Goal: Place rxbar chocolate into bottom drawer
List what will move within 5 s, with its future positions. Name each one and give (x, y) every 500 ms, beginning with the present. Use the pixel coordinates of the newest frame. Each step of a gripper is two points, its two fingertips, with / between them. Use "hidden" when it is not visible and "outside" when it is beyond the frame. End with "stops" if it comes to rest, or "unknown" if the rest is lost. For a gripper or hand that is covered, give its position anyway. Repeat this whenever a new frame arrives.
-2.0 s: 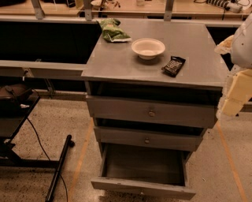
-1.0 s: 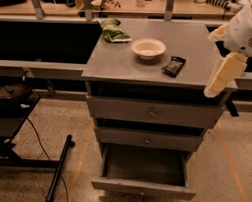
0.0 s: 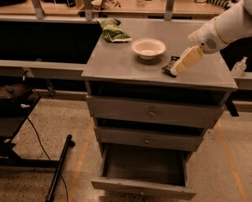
black rxbar chocolate bar: (174, 66) (174, 66) (174, 66) (173, 66) (172, 66) (172, 66) (171, 66) (172, 66) (182, 62) (190, 60) (188, 67)
robot gripper with yellow fingers: (173, 73)/(189, 37) (172, 74)/(187, 43) (170, 75)/(186, 49) (166, 74)/(179, 52) (164, 74)/(173, 57) (164, 73)/(170, 60) (165, 71)/(169, 61) (166, 72)/(170, 61) (175, 70)/(180, 53) (182, 70)/(188, 49) (180, 77)/(185, 56)

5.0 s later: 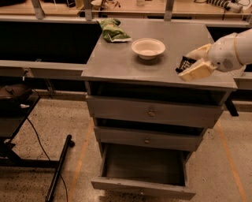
black rxbar chocolate bar: (188, 67) (187, 88) (181, 108) (174, 129) (172, 136) (160, 149) (149, 160) (150, 162) (155, 163) (159, 163) (161, 163)
robot gripper with yellow fingers: (180, 77)/(185, 56) (178, 97)/(184, 76) (172, 118)/(178, 97) (166, 138)/(170, 118) (163, 145)/(168, 125) (152, 156)/(156, 137) (142, 166)/(144, 150) (143, 168)/(146, 152) (148, 170)/(152, 154) (152, 169)/(157, 153) (155, 169)/(159, 154)

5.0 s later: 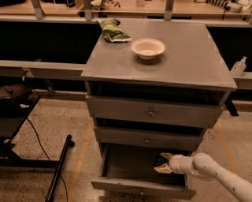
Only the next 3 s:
robot gripper with yellow fingers: (155, 169)/(159, 154) (155, 170)/(160, 156) (156, 170)/(160, 157) (156, 170)/(160, 157) (155, 173)/(162, 153) (156, 176)/(166, 150) (160, 177)/(171, 150)

